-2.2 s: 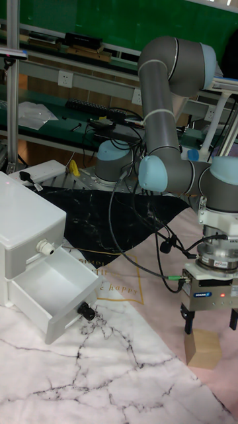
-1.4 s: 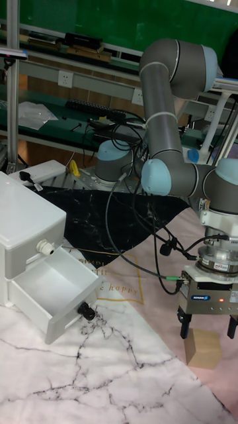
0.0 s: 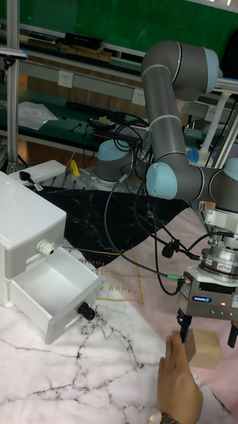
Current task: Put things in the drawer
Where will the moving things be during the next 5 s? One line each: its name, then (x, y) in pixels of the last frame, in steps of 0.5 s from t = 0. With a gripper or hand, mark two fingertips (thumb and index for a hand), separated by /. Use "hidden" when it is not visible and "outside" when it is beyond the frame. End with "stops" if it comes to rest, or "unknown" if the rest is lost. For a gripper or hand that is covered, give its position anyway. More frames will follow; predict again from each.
gripper: (183, 342)/(231, 347) (187, 337)/(229, 341) (191, 331)/(227, 334) (195, 326)/(225, 328) (192, 331)/(226, 333) (188, 336)/(227, 338) (186, 334)/(225, 337) (186, 333)/(224, 335) (188, 333)/(225, 333) (190, 332)/(226, 331) (192, 332)/(228, 331)

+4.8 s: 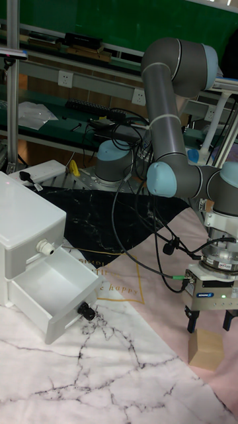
gripper: (191, 332)/(226, 330) (193, 333)/(230, 332) (193, 334)/(230, 333) (191, 335)/(229, 335) (188, 333)/(226, 333) (187, 335)/(225, 336) (188, 343)/(227, 343) (189, 350)/(228, 351) (189, 350)/(228, 352) (187, 348)/(227, 351) (186, 346)/(226, 351)

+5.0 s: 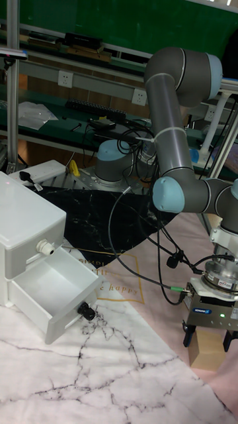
gripper: (186, 346)/(226, 351) (185, 347)/(225, 352) (184, 347)/(225, 353) (185, 348)/(225, 354) (186, 349)/(226, 355) (188, 348)/(227, 355) (190, 347)/(228, 355) (190, 349)/(228, 357) (190, 352)/(228, 358) (192, 352)/(226, 354) (192, 350)/(223, 350)
human hand: outside outside (172, 416)/(162, 385) (184, 395)/(174, 357) (192, 383)/(182, 341) (190, 382)/(182, 341) (188, 381)/(181, 340) (189, 382)/(184, 342) (189, 383)/(186, 344) (188, 382)/(181, 344) (183, 391)/(175, 359)

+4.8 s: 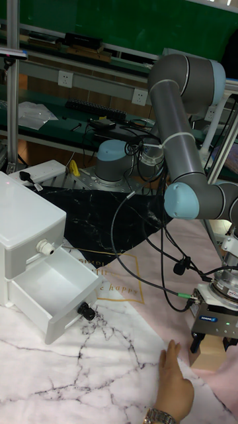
wooden block: (208, 350) (204, 348) (202, 343) (201, 335) (188, 315) (174, 302) (159, 289) (157, 282) (166, 279) (169, 275) (147, 270)
gripper: (194, 352)/(225, 351) (190, 348)/(221, 348) (187, 343)/(219, 342) (186, 335)/(218, 335) (172, 316)/(205, 313) (158, 302)/(190, 300) (144, 289)/(176, 287) (142, 282)/(174, 281) (151, 279)/(183, 278) (154, 276)/(186, 275) (132, 270)/(163, 270)
human hand: (187, 381)/(178, 344) (177, 407)/(171, 381) (171, 423)/(167, 404) outside outside outside outside outside outside outside outside

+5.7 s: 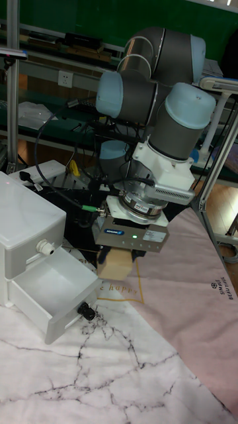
wooden block: (115, 263) (131, 265) (118, 260) (107, 260) (90, 263) (74, 266) (72, 271) (71, 276) (70, 279) (70, 281) (65, 284)
gripper: (101, 263)/(132, 262) (115, 266)/(147, 265) (102, 262)/(134, 260) (91, 262)/(123, 260) (74, 265)/(107, 262) (58, 268)/(91, 265) (56, 274)/(89, 271) (54, 279)/(88, 276) (54, 282)/(87, 279) (54, 285)/(87, 281) (53, 287)/(86, 282)

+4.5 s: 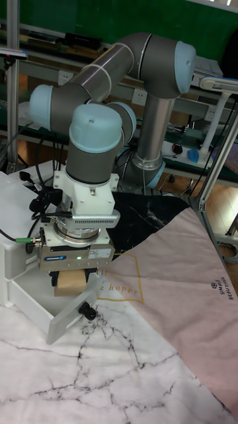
wooden block: (70, 281) (65, 284) (61, 287) stops
gripper: (54, 285)/(87, 281) (53, 287)/(86, 282) (53, 289)/(85, 284) (52, 283)/(84, 280) (52, 278)/(84, 276) (66, 284)/(101, 284) (83, 293)/(122, 294) (100, 302)/(143, 305) (101, 313)/(144, 314) (101, 324)/(144, 323) (102, 334)/(144, 332)

